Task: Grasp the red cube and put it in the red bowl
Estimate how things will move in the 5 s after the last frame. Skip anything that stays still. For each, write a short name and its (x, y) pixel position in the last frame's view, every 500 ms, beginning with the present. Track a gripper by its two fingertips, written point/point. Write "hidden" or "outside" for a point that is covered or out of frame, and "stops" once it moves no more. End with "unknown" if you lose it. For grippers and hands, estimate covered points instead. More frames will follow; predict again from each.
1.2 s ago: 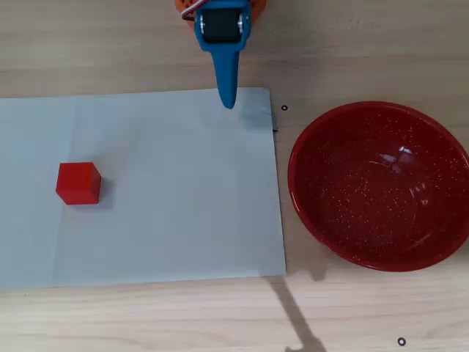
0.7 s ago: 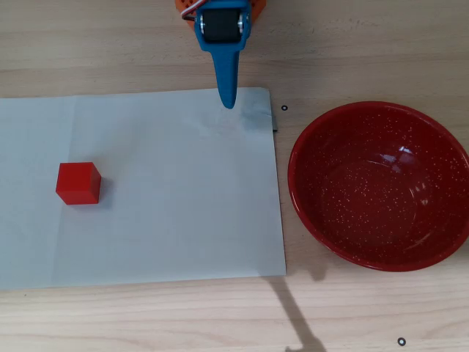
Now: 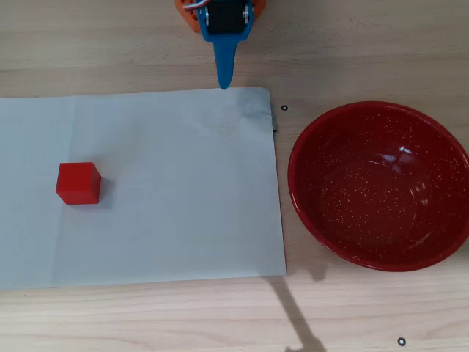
red cube: (78, 183) (78, 183) (78, 183) (78, 183) (78, 183) (78, 183) (78, 183) (78, 182) (78, 182) (67, 167) (65, 143)
blue gripper: (224, 89)/(224, 84) (195, 72)/(196, 68) (142, 106)/(144, 101) (89, 139)/(92, 133) (71, 203)/(80, 140) (59, 236)/(74, 155) (61, 234)/(74, 163) (69, 222)/(76, 165) (77, 211)/(79, 168) (64, 194)/(65, 153) (58, 175)/(62, 129)

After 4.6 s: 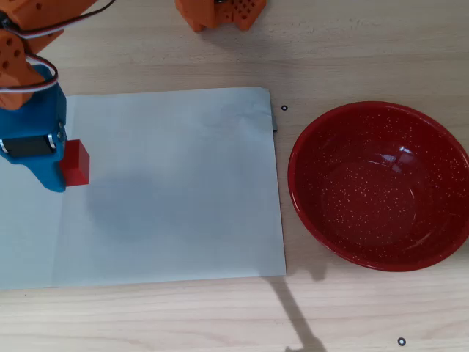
red cube: (64, 164) (65, 138) (228, 114) (358, 120) (377, 200) (381, 218) (379, 209) stops
blue gripper: (60, 191)/(62, 150) (58, 171)/(62, 124) (229, 147)/(215, 107) (369, 150)/(339, 117) (398, 157)/(359, 128) (348, 121)/(328, 106) (263, 68)/(260, 64) (231, 68)/(231, 63) (228, 96)/(228, 90) (227, 114)/(227, 109) (226, 108)/(226, 103)

